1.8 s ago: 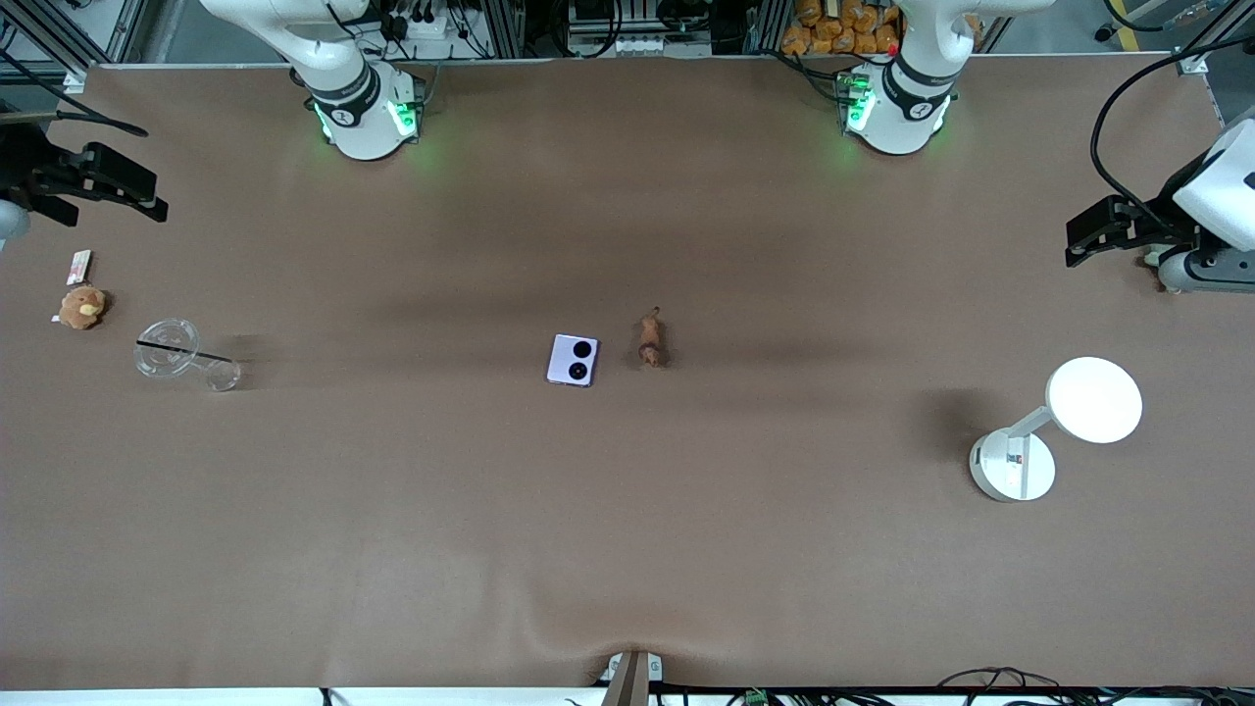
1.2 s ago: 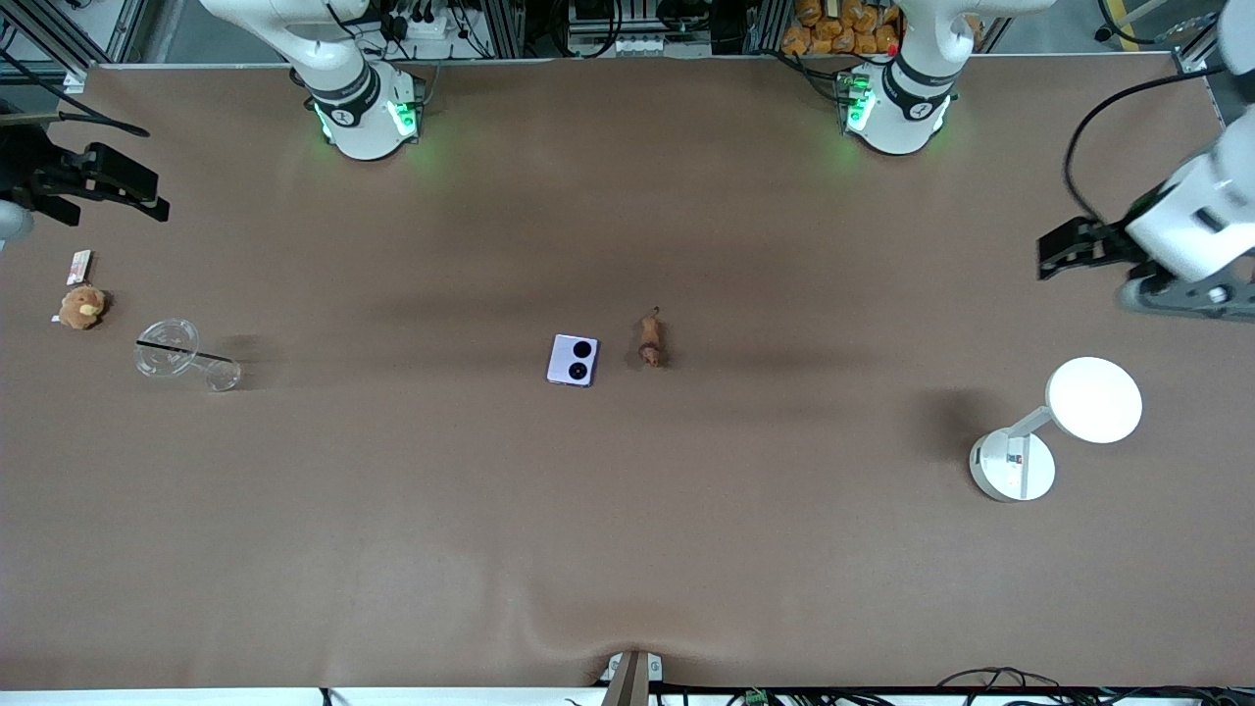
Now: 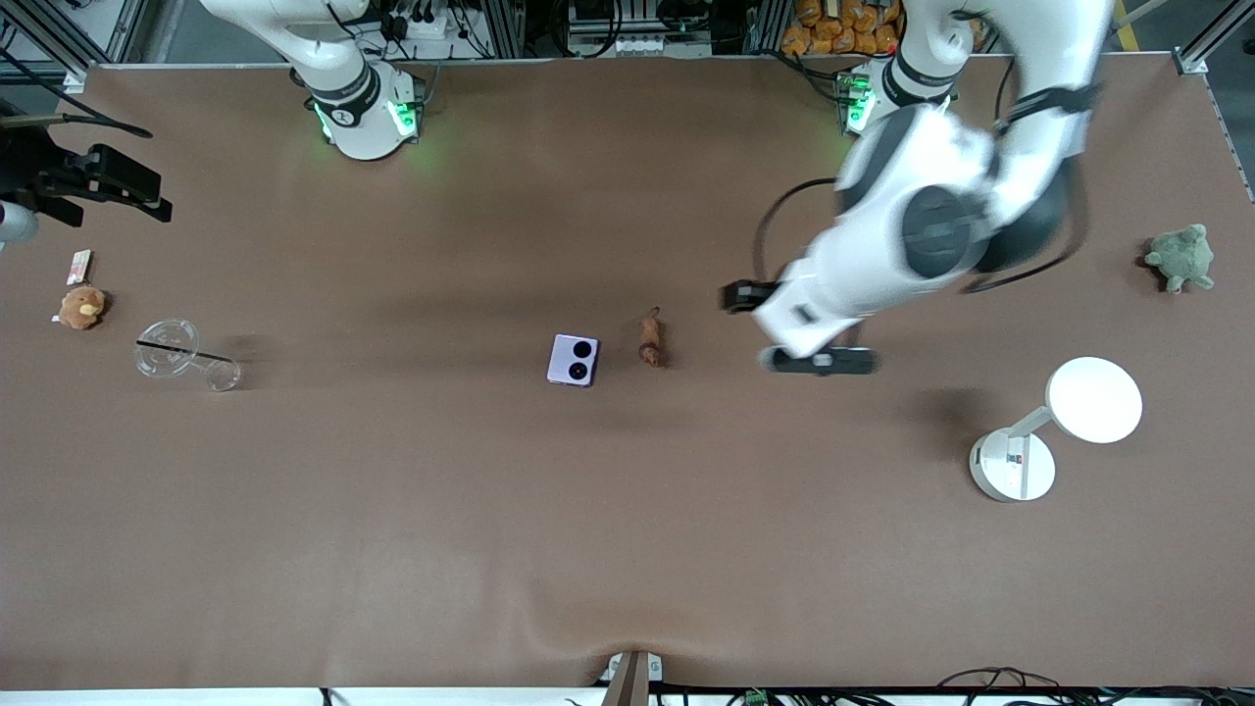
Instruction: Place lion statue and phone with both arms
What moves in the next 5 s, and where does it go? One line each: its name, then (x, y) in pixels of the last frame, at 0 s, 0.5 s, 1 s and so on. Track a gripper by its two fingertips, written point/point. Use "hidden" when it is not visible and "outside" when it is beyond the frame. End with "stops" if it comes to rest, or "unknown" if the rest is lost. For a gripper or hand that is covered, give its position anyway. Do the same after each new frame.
brown lion statue: (651, 339) hidden hidden hidden hidden hidden hidden hidden hidden hidden (926, 447)
robot's left gripper: (730, 309)/(793, 311) (641, 323)/(696, 318) (641, 338)/(692, 331) (630, 341)/(680, 334) (636, 344)/(660, 337) (702, 406)/(722, 397) (865, 453)/(887, 448) (926, 457)/(948, 460) (913, 446)/(935, 450) (900, 444)/(955, 454) (936, 435)/(1002, 445)
robot's right gripper: (86, 219)/(167, 214) (86, 219)/(168, 214) (91, 220)/(172, 214) (112, 239)/(190, 234) (179, 283)/(248, 276) (268, 298)/(333, 293) (401, 335)/(461, 331) (509, 345)/(565, 346) (536, 360)/(587, 361) (543, 356)/(592, 360) (547, 357)/(596, 361)

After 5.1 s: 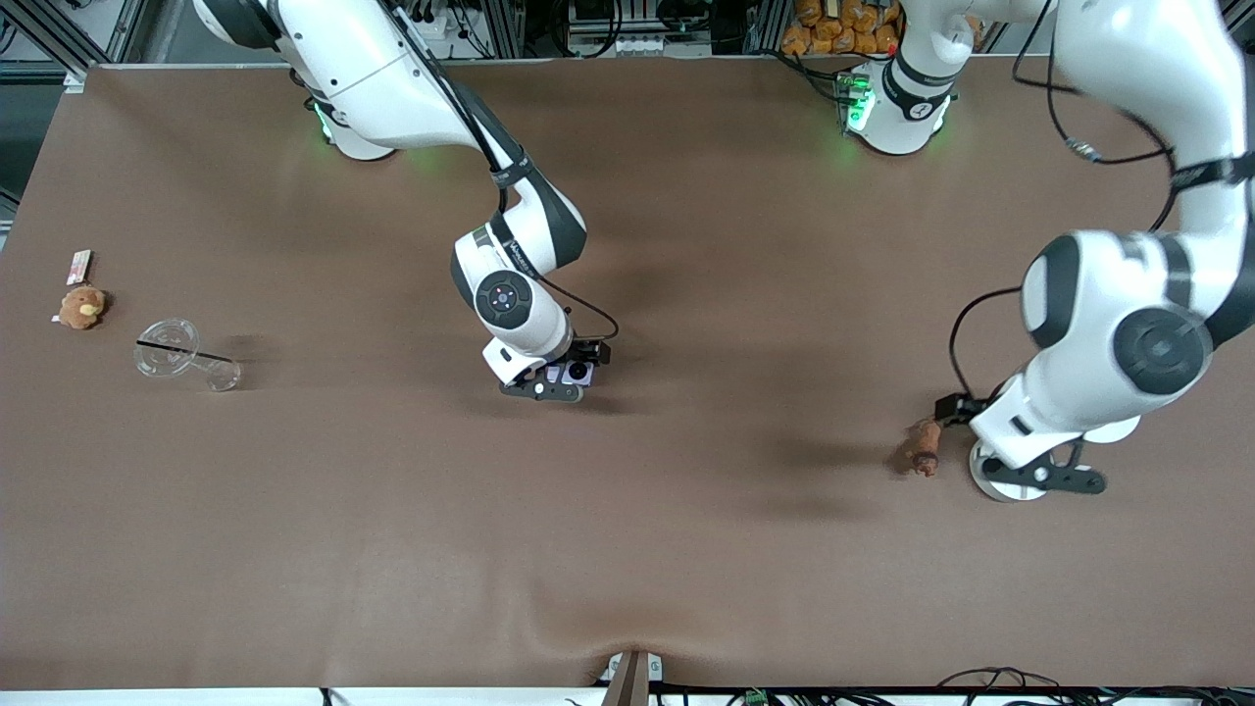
lavender flip phone: (573, 359) (569, 359) (544, 363) (461, 368) (380, 374) (345, 366) (321, 363) stops
robot's left gripper: (949, 425)/(1017, 432) (1008, 356)/(1086, 359) (1045, 295)/(1127, 299) (1038, 260)/(1120, 265) (1050, 219)/(1138, 224) stops
robot's right gripper: (549, 357)/(597, 361) (547, 357)/(593, 360) (522, 354)/(565, 357) (434, 357)/(479, 369) (359, 370)/(401, 378) (328, 359)/(368, 366) (298, 357)/(338, 363) (293, 357)/(339, 362) (262, 347)/(314, 352) (187, 337)/(248, 337) (121, 290)/(189, 286)

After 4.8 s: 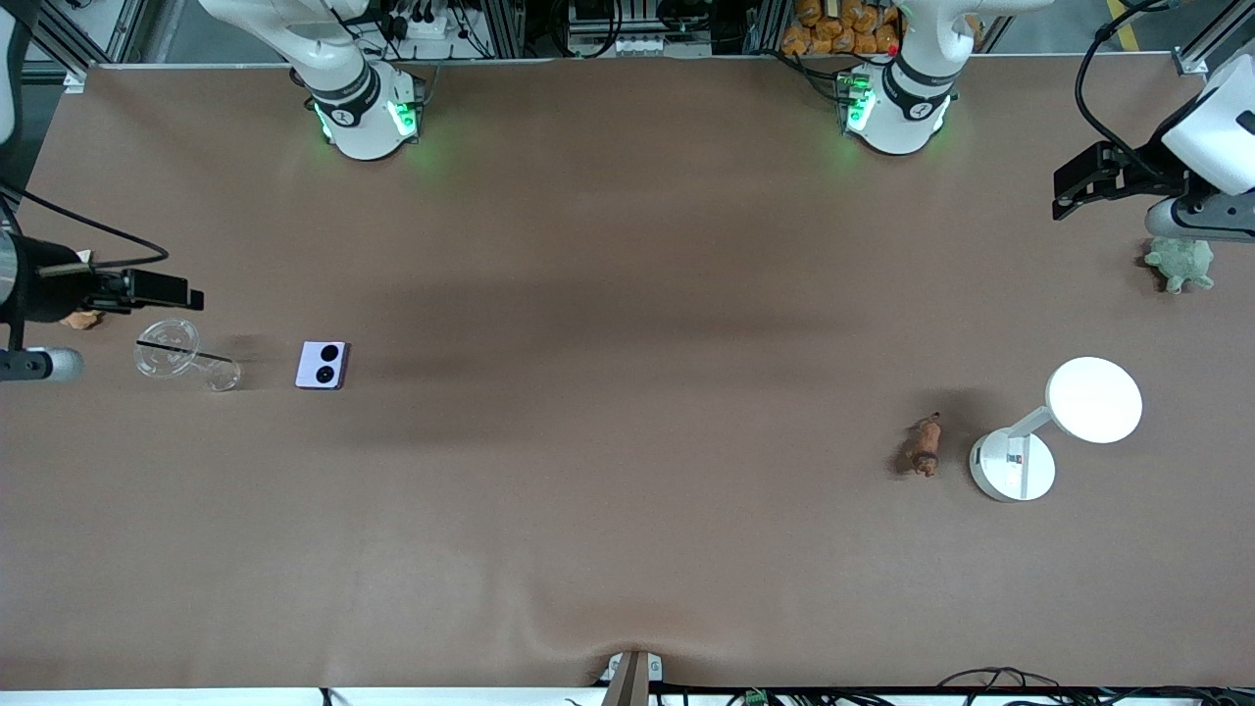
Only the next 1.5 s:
robot's right gripper: (133, 305)/(200, 301) (58, 242)/(134, 240) (71, 217)/(148, 219) (79, 220)/(158, 220)

